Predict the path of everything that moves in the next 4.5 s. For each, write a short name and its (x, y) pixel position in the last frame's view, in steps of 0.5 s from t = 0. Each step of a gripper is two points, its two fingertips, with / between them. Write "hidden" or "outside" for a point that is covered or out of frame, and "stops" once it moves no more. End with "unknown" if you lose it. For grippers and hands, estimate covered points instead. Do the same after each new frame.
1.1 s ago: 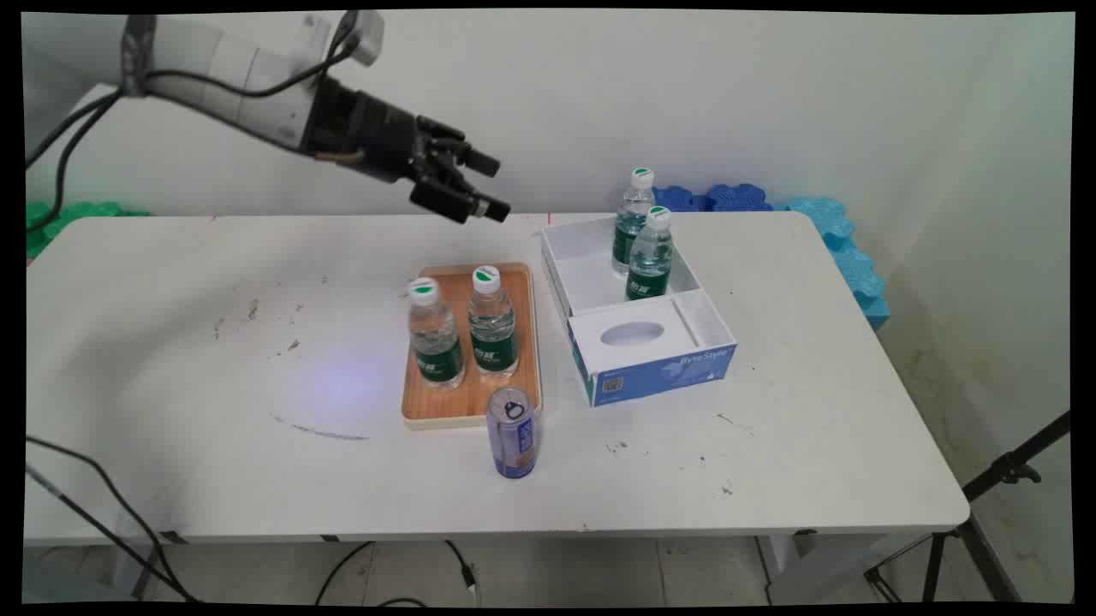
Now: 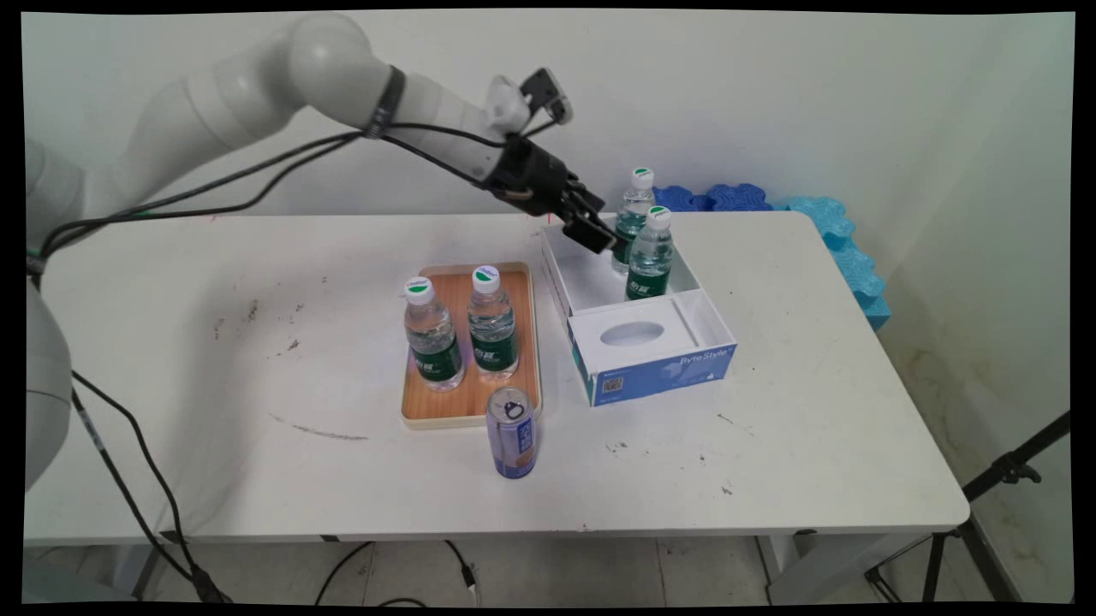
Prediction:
clear water bottle with green label: (649, 264) (649, 264) (649, 263) (650, 259) (618, 221) (572, 196) (482, 225) (465, 247) (476, 261) (486, 270)
black robot gripper: (613, 245)/(603, 205) (645, 261)/(627, 221) (662, 267)/(647, 230) (666, 263)/(655, 235) (632, 225)/(624, 199) (583, 201)/(579, 175) (489, 231)/(487, 200) (473, 253)/(468, 222) (484, 267)/(481, 236) (493, 279)/(490, 246)

